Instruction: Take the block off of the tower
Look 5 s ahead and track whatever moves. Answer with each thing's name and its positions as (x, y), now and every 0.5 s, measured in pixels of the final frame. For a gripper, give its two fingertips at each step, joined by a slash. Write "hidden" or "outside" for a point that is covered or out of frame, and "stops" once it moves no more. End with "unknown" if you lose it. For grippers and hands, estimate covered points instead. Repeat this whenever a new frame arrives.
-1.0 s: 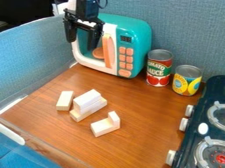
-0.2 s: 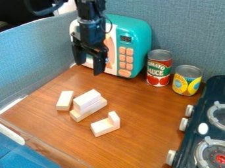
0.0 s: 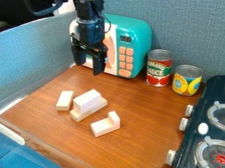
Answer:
light wooden rectangular block: (87, 99) (87, 99) (87, 99) (87, 99) (87, 99) (87, 99) (86, 99) (87, 99) (91, 84) (96, 73) (102, 89)
black robot gripper: (80, 65)/(97, 75) (94, 60)/(110, 71) (89, 61)/(107, 72) (82, 74)/(98, 84) (81, 85)/(95, 95) (81, 90)/(94, 102) (81, 94)/(91, 102) (82, 94)/(91, 102) (87, 79)/(95, 86) (93, 67)/(100, 75) (100, 84)/(105, 92)

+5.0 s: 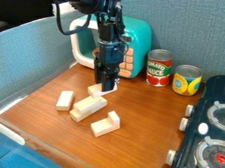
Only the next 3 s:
light wooden rectangular block: (102, 89) (103, 95) (111, 100) (111, 100) (110, 103) (110, 109) (109, 109)
black robot gripper: (100, 84)/(105, 92) (99, 90)/(105, 98) (107, 94)/(113, 103) (108, 94)/(113, 103) (107, 98)/(113, 106) (107, 103)/(113, 112) (105, 102)/(114, 113)

